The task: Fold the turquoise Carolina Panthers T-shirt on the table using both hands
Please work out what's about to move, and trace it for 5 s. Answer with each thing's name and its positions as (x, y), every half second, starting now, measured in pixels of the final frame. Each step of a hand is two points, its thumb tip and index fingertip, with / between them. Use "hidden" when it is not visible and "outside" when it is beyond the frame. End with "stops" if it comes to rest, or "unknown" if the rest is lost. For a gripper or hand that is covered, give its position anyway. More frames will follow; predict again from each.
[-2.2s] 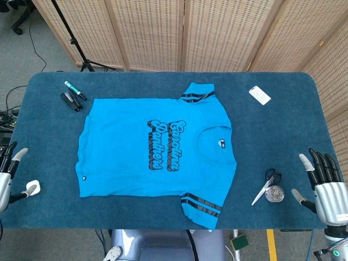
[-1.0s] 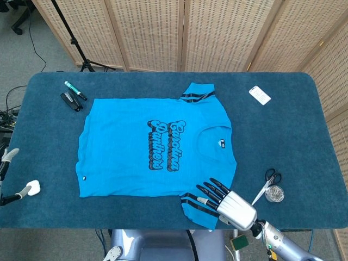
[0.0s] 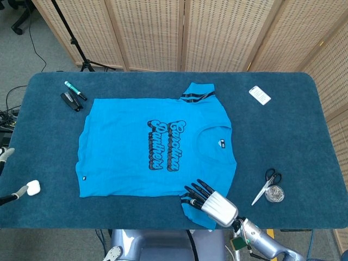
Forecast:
left robot hand: (27, 187)/(14, 149) (29, 187)/(16, 150) (30, 188)/(17, 150) (30, 188)/(17, 150) (39, 191)/(33, 155) (60, 199)/(63, 170) (74, 204)/(79, 181) (78, 202)/(80, 183) (82, 198)/(85, 182) (83, 195)/(86, 183) (82, 193)/(83, 186)
right robot hand: (206, 215)/(191, 202) (204, 212)/(192, 200) (207, 207)/(196, 195) (204, 203)/(197, 197) (203, 203)/(197, 197) (204, 204)/(198, 199) (205, 206)/(200, 202) stops

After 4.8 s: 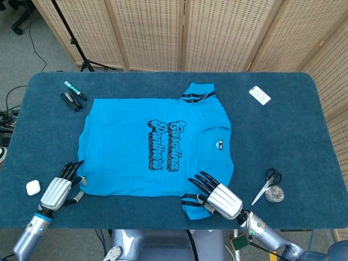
turquoise Carolina Panthers T-shirt: (161, 148) (160, 149) (160, 150) (159, 161) (159, 172) (160, 182) (161, 188) (161, 189) (161, 182) (161, 168) (161, 159)
left robot hand: (83, 192)/(85, 184) (81, 194)/(81, 188) (79, 196)/(79, 190) (76, 207)/(77, 203) (75, 220)/(77, 215) (75, 232)/(77, 227) (74, 240)/(77, 236) (75, 237)/(77, 233) (76, 216)/(78, 211) (77, 184)/(78, 179) (79, 155)/(79, 150)
right robot hand: (204, 204)/(200, 202) (203, 207)/(199, 204) (202, 210)/(197, 207) (202, 228)/(197, 225) (205, 243)/(199, 240) (210, 254)/(204, 252) (214, 260)/(208, 259) (215, 256)/(209, 255) (213, 227)/(208, 225) (211, 183)/(207, 181) (209, 151)/(205, 148)

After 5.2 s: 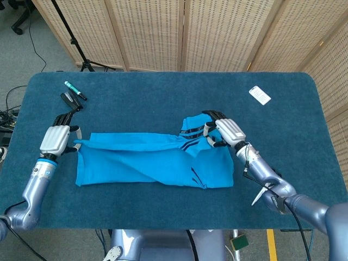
left robot hand: (80, 144)/(80, 138) (87, 137)/(88, 132) (88, 132)/(89, 109) (87, 132)/(88, 108) (81, 136)/(82, 111) (79, 138)/(80, 112) (71, 152)/(75, 127) (67, 168)/(74, 144) (68, 174)/(77, 151) (73, 177)/(84, 155) (78, 182)/(89, 162)
right robot hand: (208, 139)/(205, 135) (207, 129)/(205, 125) (206, 127)/(204, 122) (205, 125)/(203, 118) (205, 123)/(204, 98) (210, 112)/(217, 80) (227, 122)/(232, 87) (253, 153)/(256, 115) (270, 170)/(276, 132) (277, 174)/(287, 136) (277, 173)/(288, 135)

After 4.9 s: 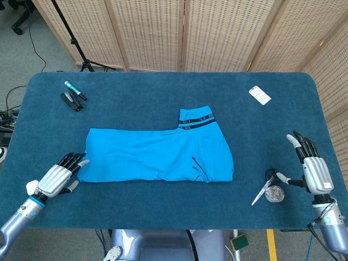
turquoise Carolina Panthers T-shirt: (162, 151) (162, 151) (162, 151) (162, 151) (162, 151) (158, 152) (141, 155) (117, 158) (94, 161) (87, 162) (95, 161)
left robot hand: (78, 182)/(89, 161) (79, 182)/(91, 163) (81, 181)/(92, 163) (83, 180)/(91, 169) (81, 177)/(85, 172) (74, 173)/(78, 169) (48, 170)/(52, 165) (23, 166)/(26, 162) outside (5, 156)/(7, 150) (25, 144)/(28, 136)
right robot hand: (277, 173)/(288, 135) (277, 173)/(287, 135) (277, 173)/(288, 135) (277, 173)/(287, 135) (277, 173)/(287, 135) (278, 173)/(287, 135) (277, 173)/(284, 137) (275, 174)/(280, 139) (274, 175)/(280, 139) (275, 174)/(281, 139) (277, 174)/(285, 137)

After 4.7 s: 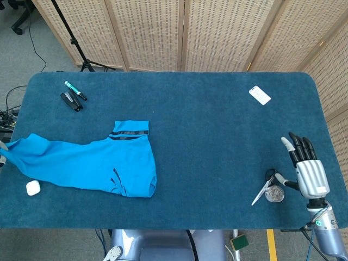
turquoise Carolina Panthers T-shirt: (88, 162) (101, 161) (115, 160) (120, 163) stops
left robot hand: (5, 156)/(7, 150) (39, 136)/(42, 128) (96, 136)/(103, 128) (134, 185)/(144, 181) (134, 191)/(152, 176) (129, 179)/(147, 153) (128, 160)/(140, 137) (130, 154)/(138, 137) (129, 154)/(135, 142) (130, 156)/(134, 145) (131, 156)/(133, 148)
right robot hand: (276, 174)/(282, 138) (278, 173)/(287, 136) (283, 173)/(294, 136) (284, 173)/(295, 136) (283, 173)/(294, 136) (282, 173)/(293, 136) (283, 172)/(294, 134) stops

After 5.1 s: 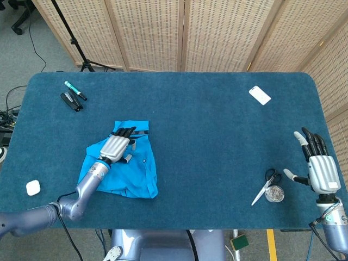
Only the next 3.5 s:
left robot hand: (131, 156)/(133, 149) (130, 153)/(133, 147) (133, 150)/(136, 144) (136, 151)/(141, 145) (148, 149)/(153, 144) (154, 151)/(158, 147) (154, 149)/(168, 133) (142, 148)/(156, 121)

